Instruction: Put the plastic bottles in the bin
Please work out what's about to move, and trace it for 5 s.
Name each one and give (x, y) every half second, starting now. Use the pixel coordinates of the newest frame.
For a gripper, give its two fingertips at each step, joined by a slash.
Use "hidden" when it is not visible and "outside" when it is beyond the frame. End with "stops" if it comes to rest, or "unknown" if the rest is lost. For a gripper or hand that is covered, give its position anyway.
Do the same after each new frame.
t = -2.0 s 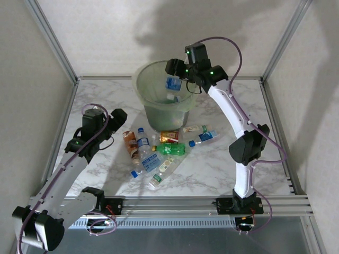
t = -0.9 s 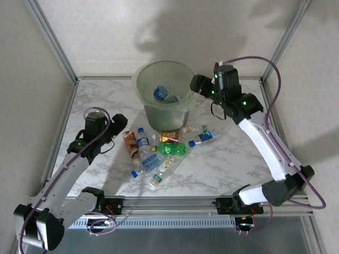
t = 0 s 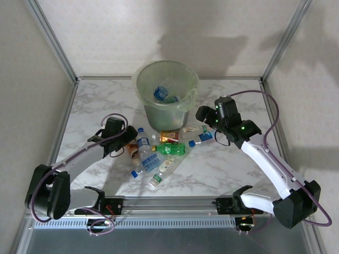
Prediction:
brown coffee bottle: (132, 147) (132, 149) (131, 149) (127, 135) (127, 114) (130, 107) (138, 95) (150, 77) (159, 65) (159, 82) (158, 99)
robot's left gripper: (122, 142)/(133, 133) (124, 145)/(134, 136) (123, 146)/(132, 139) (119, 135)/(128, 128) (120, 108)/(125, 99) (127, 104)/(129, 94) (129, 104)/(130, 94) (128, 104)/(130, 89) (113, 96)/(121, 84) (112, 104)/(122, 92) (112, 106)/(122, 94)
robot's right gripper: (200, 113)/(214, 120) (199, 116)/(213, 123) (198, 116)/(211, 123) (178, 119)/(192, 123) (141, 129)/(155, 125) (135, 125)/(149, 122) (134, 121)/(143, 119) (138, 115)/(145, 113) (166, 76)/(173, 77) (173, 81)/(182, 81) (175, 74)/(190, 74)

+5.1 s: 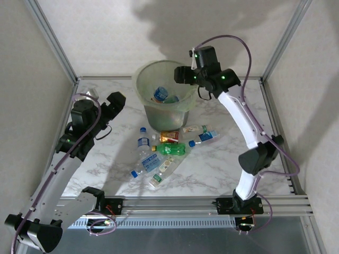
clear bottle with blue cap and blue label: (205, 138) (205, 138) (205, 138) (206, 139) (207, 140) (208, 141) (202, 120) (173, 115) (162, 111) (163, 74) (174, 88)
robot's left gripper: (112, 107)/(122, 95) (112, 112)/(122, 101) (113, 116)/(123, 105) (113, 116)/(123, 105) (113, 116)/(123, 106) (114, 116)/(123, 106) (116, 109)/(125, 99) (141, 100)/(147, 94) (149, 100)/(155, 96) (115, 96)/(125, 86) (111, 114)/(120, 102)
robot's right gripper: (178, 74)/(194, 75) (208, 104)/(224, 111) (207, 127)/(219, 137) (204, 133)/(215, 143) (202, 134)/(212, 145) (205, 138)/(213, 144) (208, 114)/(216, 118) (166, 113)/(174, 110) (152, 111)/(161, 107) (156, 70)/(168, 69) (167, 74)/(178, 72)

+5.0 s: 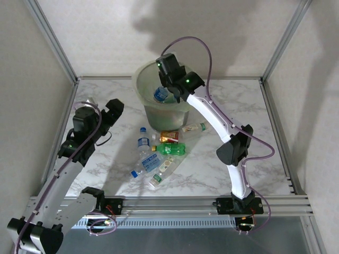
water bottle with blue and white label: (144, 144) (144, 144) (144, 144) (144, 144) (144, 144) (142, 144) (139, 144) (135, 140) (129, 126) (132, 109) (144, 106)
robot's left gripper: (111, 114)/(120, 102) (116, 127)/(124, 115) (124, 135)/(132, 125) (132, 144)/(143, 136) (134, 148)/(146, 141) (135, 150)/(147, 143) (132, 150)/(143, 146) (129, 147)/(140, 144) (125, 131)/(135, 127) (127, 112)/(138, 112) (141, 110)/(153, 115)
robot's right gripper: (167, 74)/(179, 71) (171, 71)/(189, 68) (185, 72)/(204, 72) (194, 112)/(210, 116) (192, 109)/(207, 113) (191, 111)/(207, 115) (190, 112)/(205, 116) (190, 111)/(205, 115) (185, 104)/(199, 108) (167, 93)/(181, 95) (159, 84)/(173, 86)

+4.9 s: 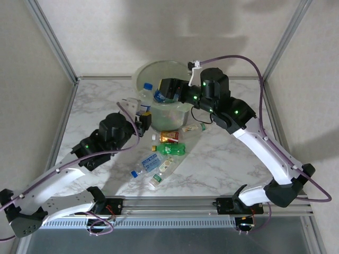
water bottle with blue and white label: (143, 106) (146, 106) (149, 106) (152, 104) (155, 95) (161, 80) (157, 91) (155, 95) stops
robot's left gripper: (136, 108)/(148, 112) (143, 110)/(155, 116) (143, 109)/(155, 115) (142, 109)/(155, 115) (124, 103)/(148, 106) (110, 108)/(130, 104) (115, 114)/(133, 109) (117, 115)/(133, 111) (121, 119)/(135, 116) (123, 118)/(137, 115) (125, 119)/(138, 116)
robot's right gripper: (160, 84)/(175, 86) (156, 87)/(166, 90) (155, 89)/(164, 91) (155, 89)/(160, 90) (165, 73)/(170, 75) (170, 60)/(174, 63) (163, 66)/(170, 71) (163, 66)/(172, 72) (194, 76)/(207, 82) (213, 106)/(221, 116) (206, 114)/(211, 124)

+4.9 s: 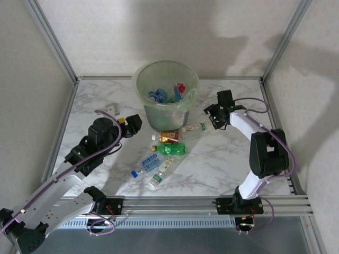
clear tea bottle with green neck band: (194, 129) (194, 129) (194, 129) (196, 130) (202, 126) (200, 124) (181, 113) (177, 108) (173, 105) (170, 105) (169, 104)
robot's left gripper: (124, 118)/(138, 115) (126, 119)/(139, 116) (126, 119)/(139, 116) (126, 119)/(140, 116) (127, 120)/(141, 117) (138, 114)/(152, 112) (152, 111)/(160, 111) (156, 111)/(163, 111) (163, 114)/(170, 116) stops
robot's right gripper: (207, 113)/(212, 123) (205, 118)/(210, 128) (202, 121)/(207, 130) (204, 124)/(207, 130) (212, 117)/(216, 123) (209, 105)/(214, 108) (190, 92)/(194, 93) (187, 86)/(191, 88) (183, 84)/(186, 86) (179, 84)/(183, 87) (179, 83)/(182, 86)

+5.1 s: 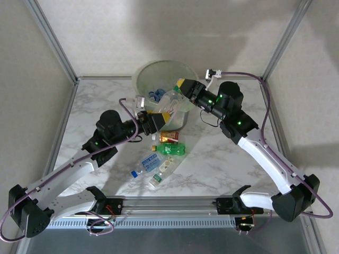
clear tea bottle with green neck band: (169, 104) (172, 101) (176, 104) (178, 106) (178, 106) (176, 99) (171, 79) (163, 76) (160, 83) (161, 88) (161, 89)
robot's left gripper: (163, 112)/(168, 114) (166, 113)/(168, 115) (170, 116)/(171, 117) (170, 117)/(171, 118) (171, 117)/(171, 118) (169, 112)/(171, 113) (121, 93)/(134, 86) (116, 109)/(132, 102) (116, 111)/(131, 105) (116, 113)/(131, 107) (125, 122)/(138, 119)
robot's right gripper: (179, 83)/(182, 86) (190, 82)/(196, 82) (188, 96)/(190, 92) (189, 96)/(189, 94) (189, 93)/(189, 90) (188, 89)/(189, 88) (191, 62)/(194, 66) (176, 64)/(179, 69) (168, 70)/(174, 76) (169, 64)/(179, 71) (191, 79)/(201, 85)

